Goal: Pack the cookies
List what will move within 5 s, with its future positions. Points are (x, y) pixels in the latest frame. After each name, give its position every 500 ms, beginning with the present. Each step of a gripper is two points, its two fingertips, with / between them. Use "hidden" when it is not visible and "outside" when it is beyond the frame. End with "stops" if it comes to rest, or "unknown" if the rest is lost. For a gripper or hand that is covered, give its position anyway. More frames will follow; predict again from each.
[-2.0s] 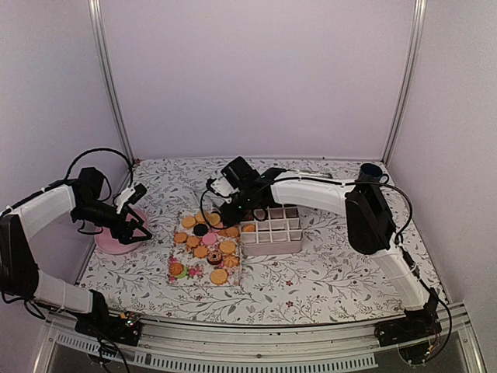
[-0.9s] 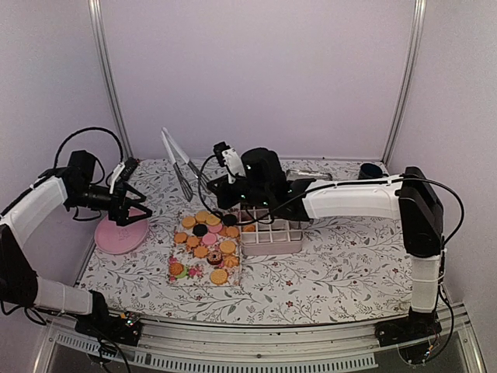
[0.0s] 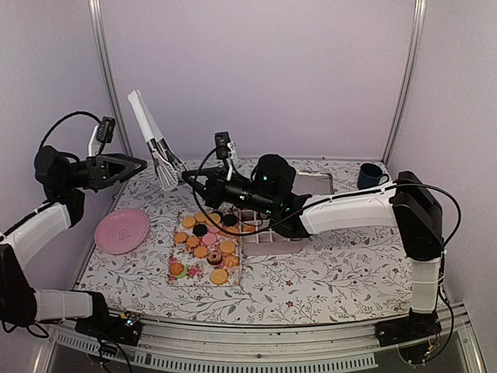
white-handled metal tongs: (155, 144) (149, 156) (145, 161) (144, 151) (142, 146) (153, 159) (173, 185) (184, 208) (187, 212) stops
robot's left gripper: (146, 163)/(135, 165) (143, 152)/(135, 152) (146, 162)/(140, 161) (149, 172)/(144, 172) (150, 177)/(150, 177) (160, 174)/(160, 174) (166, 225)/(166, 225) (169, 248)/(169, 248) stops
robot's right gripper: (183, 176)/(183, 176) (176, 195)/(176, 195) (175, 195)/(175, 195) (171, 186)/(171, 186) (167, 182)/(167, 182) (185, 194)/(199, 176) (202, 192)/(202, 167) (193, 200)/(193, 176) (184, 212)/(184, 197) (186, 215)/(188, 202) (185, 211)/(186, 201)

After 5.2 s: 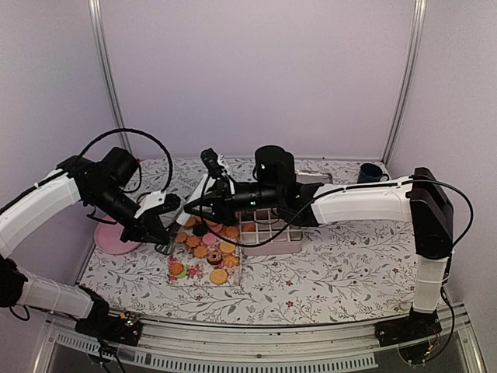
white-handled metal tongs: (186, 212) (197, 217) (202, 224) (204, 227) (206, 231) (208, 232) (209, 232) (222, 213) (268, 203) (276, 202) (276, 202)
round orange cookie: (200, 252) (200, 252) (200, 252) (200, 252) (201, 251) (203, 251) (203, 251) (214, 230) (248, 223) (257, 223) (260, 224)
robot's left gripper: (169, 240)/(168, 243) (155, 212)/(159, 237) (142, 201)/(151, 220) (140, 200)/(150, 218) stops
robot's right gripper: (184, 211)/(186, 203) (193, 222)/(197, 214) (195, 222)/(201, 213) (192, 223)/(200, 211) (193, 232)/(200, 221) (193, 235)/(201, 223) (193, 234)/(200, 225) (198, 216)/(205, 207) (255, 198)/(263, 191) (266, 196)/(273, 190) (264, 200)/(272, 193)

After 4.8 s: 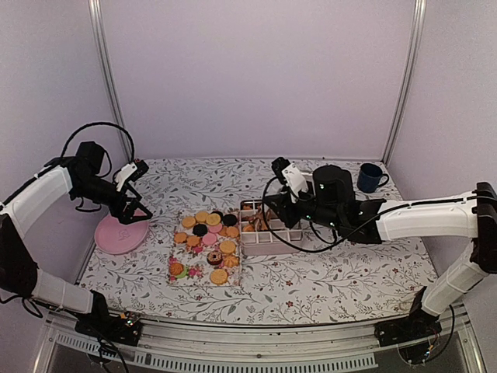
white-handled metal tongs: (276, 204) (276, 200) (275, 196) (275, 193) (278, 195) (281, 198) (273, 201) (251, 199) (230, 202) (207, 224) (189, 242)
robot's right gripper: (265, 198)/(273, 192) (263, 200)/(273, 192) (263, 200)/(273, 192) (261, 188)/(268, 183) (267, 196)/(272, 191) (271, 193)/(276, 189) (265, 199)/(270, 194) (272, 180)/(278, 174) (201, 202)/(207, 194) (169, 238)/(175, 229) (170, 243)/(175, 234)

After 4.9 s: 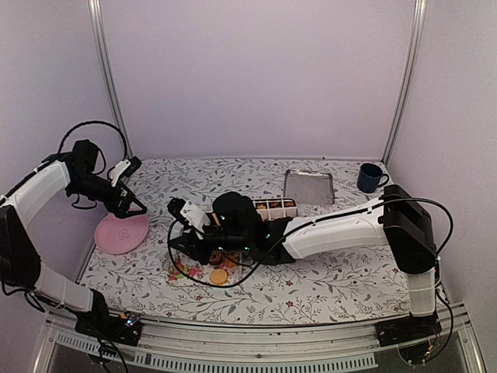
white-handled metal tongs: (189, 242) (189, 242) (190, 242) (198, 243) (206, 245) (210, 260) (210, 260) (211, 260) (214, 260) (217, 260) (219, 235)
round orange cookie: (174, 267) (175, 264) (175, 262) (183, 263) (191, 266) (198, 261) stops
round green cookie: (179, 269) (180, 267) (182, 264) (190, 266) (200, 268) (198, 275) stops
robot's left gripper: (134, 197)/(146, 211) (134, 196)/(145, 209) (134, 196)/(145, 209) (134, 196)/(145, 209) (135, 196)/(146, 209) (135, 196)/(146, 209) (155, 218)/(161, 235) (175, 251)/(176, 269) (181, 255)/(181, 266) (181, 267)/(181, 267) (187, 249)/(187, 249)
robot's right gripper: (170, 243)/(175, 234) (174, 247)/(180, 236) (177, 242)/(182, 234) (186, 234)/(191, 226) (197, 243)/(206, 230) (208, 231)/(214, 224) (214, 231)/(220, 224) (229, 225)/(236, 218) (237, 223)/(243, 218) (238, 222)/(244, 218) (238, 208)/(254, 196)

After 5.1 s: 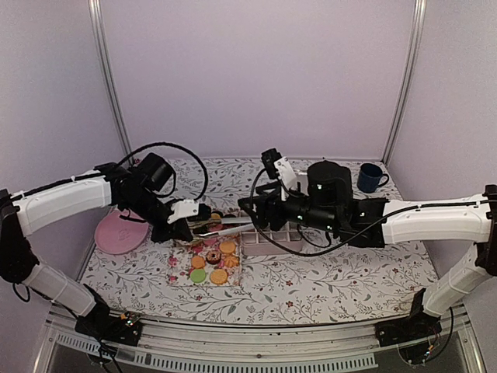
white-handled metal tongs: (219, 228) (218, 168) (210, 160) (206, 156) (205, 155) (207, 156) (210, 157) (213, 162) (213, 168) (214, 175) (215, 181)
robot's left gripper: (190, 239)/(190, 239) (193, 199)/(193, 199) (184, 203)/(184, 203) (182, 196)/(182, 196) (182, 196)/(182, 196) (182, 196)/(182, 196) (183, 193)/(183, 193) (185, 189)/(185, 189) (182, 197)/(182, 197) (186, 209)/(186, 209) (188, 215)/(188, 215)
robot's right gripper: (239, 202)/(257, 190) (240, 181)/(255, 173) (218, 180)/(227, 173) (206, 178)/(211, 171) (207, 174)/(210, 167) (200, 166)/(201, 163) (211, 164)/(211, 164) (217, 161)/(217, 161) (231, 179)/(240, 165) (224, 167)/(225, 148) (220, 173)/(221, 164)

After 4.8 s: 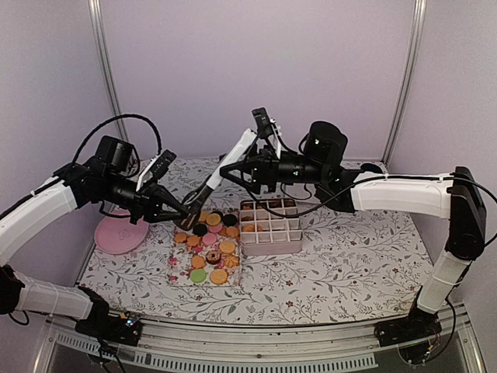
white-handled metal tongs: (215, 180) (220, 192) (224, 203) (206, 219) (190, 228) (181, 227) (180, 229) (185, 235) (186, 238) stops
robot's left gripper: (188, 214)/(188, 214) (189, 215)/(188, 219) (184, 215)/(182, 230) (170, 195)/(175, 204) (160, 193)/(167, 201) (179, 186)/(185, 195) (183, 196)/(189, 206) (184, 211)/(189, 221) (182, 221)/(187, 232) stops
robot's right gripper: (221, 173)/(221, 161) (218, 178)/(218, 172) (216, 185)/(218, 181) (196, 209)/(200, 204) (174, 212)/(180, 206) (176, 216)/(182, 210) (178, 222)/(185, 215) (186, 230)/(192, 222) (184, 235)/(189, 226) (182, 238)/(188, 227) (179, 240)/(187, 227)

